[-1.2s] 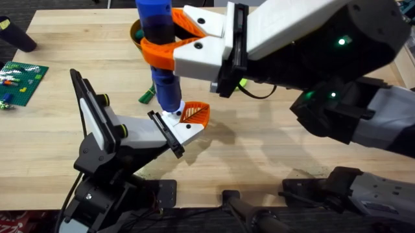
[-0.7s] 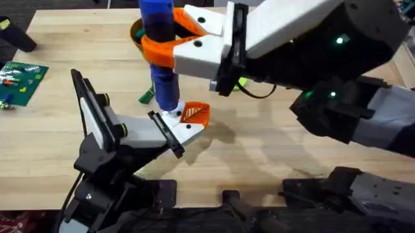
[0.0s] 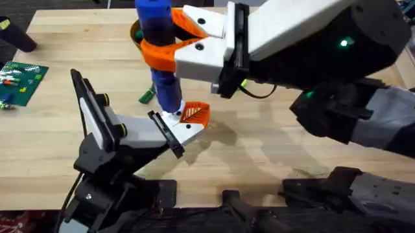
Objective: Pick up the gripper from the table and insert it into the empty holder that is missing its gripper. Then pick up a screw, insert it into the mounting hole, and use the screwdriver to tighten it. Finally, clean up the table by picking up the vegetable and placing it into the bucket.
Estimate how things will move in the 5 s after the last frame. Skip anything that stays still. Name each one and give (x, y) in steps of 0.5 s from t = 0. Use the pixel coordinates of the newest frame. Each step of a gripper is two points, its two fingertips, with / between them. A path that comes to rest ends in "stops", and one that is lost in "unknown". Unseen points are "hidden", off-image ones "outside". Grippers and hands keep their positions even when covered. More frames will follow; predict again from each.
blue electric screwdriver: (161, 50) (173, 34) (173, 47) (173, 47) (172, 45) (172, 44) (171, 45) (170, 46) (169, 47) stops
right gripper: (141, 49)/(154, 17) (154, 27)/(170, 0) (154, 43)/(169, 12) (154, 43)/(168, 12) (154, 41)/(168, 10) (153, 41)/(168, 10) (152, 41)/(166, 11) (151, 43)/(164, 12) (151, 44)/(164, 13) stops

